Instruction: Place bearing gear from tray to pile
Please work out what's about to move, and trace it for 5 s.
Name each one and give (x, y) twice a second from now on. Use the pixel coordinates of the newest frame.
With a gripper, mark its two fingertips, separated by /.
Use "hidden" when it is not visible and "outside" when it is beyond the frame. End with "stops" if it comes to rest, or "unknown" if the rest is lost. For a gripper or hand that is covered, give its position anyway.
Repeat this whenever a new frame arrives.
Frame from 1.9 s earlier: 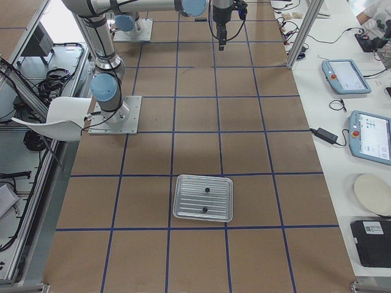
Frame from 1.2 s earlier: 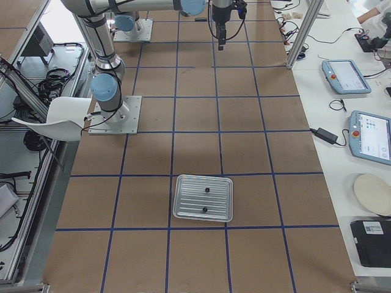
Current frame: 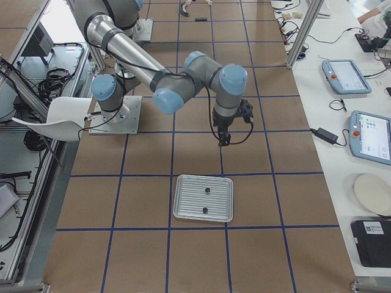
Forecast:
small black bearing gear: (207, 190) (207, 190) (207, 190) hidden hidden hidden hidden (228, 155) (220, 107) (213, 78) (206, 71)
robot's right gripper: (216, 127)/(221, 146) (210, 175)/(216, 195) (206, 180)/(211, 199) (205, 181)/(210, 199) (206, 184)/(210, 198) (207, 190)/(210, 197) (209, 188)/(211, 192) (222, 151)/(223, 155) (220, 101)/(220, 105) (209, 67)/(209, 70) (202, 61)/(201, 64)

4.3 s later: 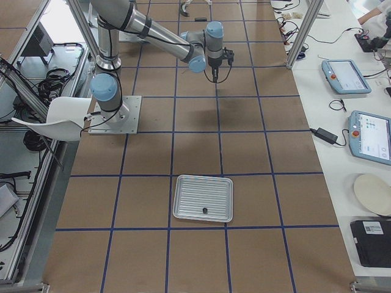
small black bearing gear: (216, 81) (209, 75) (203, 68) hidden (203, 68) (203, 68) (203, 68) (203, 68) (203, 68) (204, 68) (206, 56)
robot's left gripper: outside outside/(197, 1) outside/(200, 4) (201, 7)/(201, 15) (203, 29)/(202, 38) (202, 48)/(201, 56) (202, 59)/(200, 67) (202, 63)/(201, 71) (202, 66)/(200, 72) (203, 68)/(202, 70) (206, 61)/(205, 63)
robot's right gripper: (215, 78)/(215, 81) (204, 62)/(203, 65) (208, 61)/(208, 68) (222, 77)/(224, 89) (221, 117)/(225, 132) (201, 157)/(211, 172) (195, 187)/(213, 198) (199, 201)/(217, 209) (200, 204)/(218, 210) (201, 205)/(217, 210) (204, 207)/(213, 210)

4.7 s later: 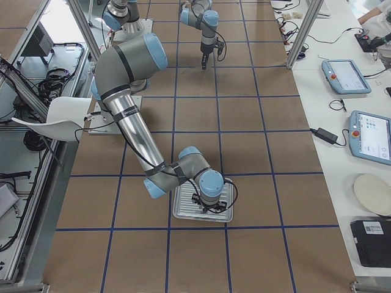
small black bearing gear: (204, 68) (207, 50) (209, 32) hidden hidden hidden hidden hidden hidden hidden hidden
small black bearing gear: (205, 210) hidden hidden hidden hidden hidden (210, 55) (204, 60) stops
robot's left gripper: (204, 66)/(203, 69) (208, 55)/(207, 57) (211, 31)/(210, 33) (206, 15)/(205, 17) (200, 7)/(199, 8) (198, 9)/(198, 10) (198, 10)/(198, 11) (199, 8)/(198, 12) (205, 6)/(203, 12) (209, 14)/(209, 21) (205, 31)/(204, 39)
robot's right gripper: (201, 205)/(217, 210) (205, 208)/(210, 210) (213, 190)/(217, 192) (228, 145)/(232, 148) (234, 96)/(236, 98) (220, 59)/(220, 61) (208, 52)/(208, 55) (209, 51)/(208, 58) (217, 48)/(217, 60) (215, 32)/(217, 44) (212, 27)/(217, 39)

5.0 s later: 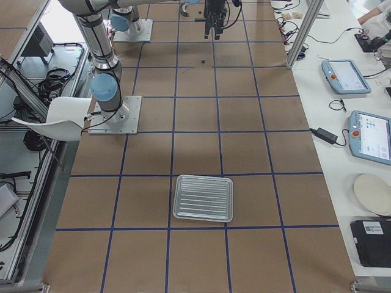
robot's left gripper: (206, 30)/(205, 38) (204, 42)/(202, 50) (206, 50)/(204, 58) (205, 53)/(203, 61) (204, 57)/(203, 62) (203, 60)/(202, 62) (207, 49)/(206, 51) (210, 23)/(210, 25) (205, 7)/(204, 8) (200, 3)/(200, 5) (200, 7)/(200, 8)
robot's right gripper: (212, 28)/(217, 39) (214, 30)/(219, 42) (213, 36)/(216, 49) (213, 40)/(214, 52) (211, 42)/(212, 54) stops

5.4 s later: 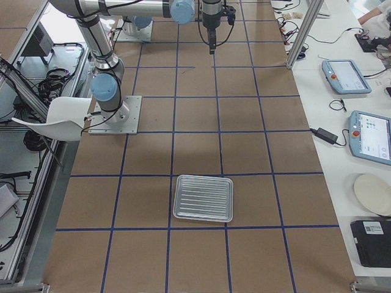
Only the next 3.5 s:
robot's left gripper: (200, 8)/(200, 9) (200, 8)/(199, 9) (199, 8)/(199, 9) (200, 5)/(199, 9) (206, 0)/(205, 5) outside/(212, 4) outside/(212, 6) outside/(204, 2)

